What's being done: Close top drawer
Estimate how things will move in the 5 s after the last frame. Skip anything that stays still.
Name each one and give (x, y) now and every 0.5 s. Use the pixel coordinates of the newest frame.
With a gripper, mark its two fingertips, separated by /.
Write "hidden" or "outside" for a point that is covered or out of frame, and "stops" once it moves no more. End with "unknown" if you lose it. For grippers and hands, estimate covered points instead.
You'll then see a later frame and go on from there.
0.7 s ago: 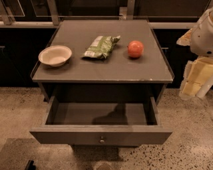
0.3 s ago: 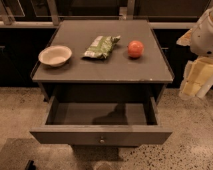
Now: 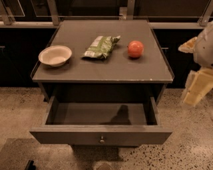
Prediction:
grey top drawer: (102, 120) (102, 120) (102, 120) (102, 120) (102, 120) (102, 120) (102, 120) (102, 117) (102, 108) (102, 108) (102, 106)
robot gripper with yellow fingers: (179, 49)/(186, 106) (181, 79)/(180, 135) (176, 100)/(170, 147) (168, 115)/(162, 144) (165, 126)/(162, 138) (162, 138)/(161, 141) (155, 142)/(154, 145) (148, 138)/(148, 140) (145, 127)/(145, 130) (146, 125)/(145, 127) (148, 117)/(147, 119)

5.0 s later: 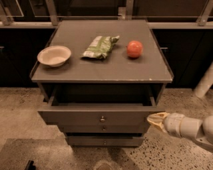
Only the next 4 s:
grey top drawer: (102, 106) (102, 103) (103, 101) (103, 99) stops
robot gripper with yellow fingers: (148, 117)/(147, 119) (148, 112)/(147, 114) (149, 107)/(148, 109) (148, 104)/(148, 106) (152, 109)/(151, 111) (160, 117)/(159, 119) (163, 120)/(162, 122) (166, 117)/(160, 126) (176, 109)/(155, 137)

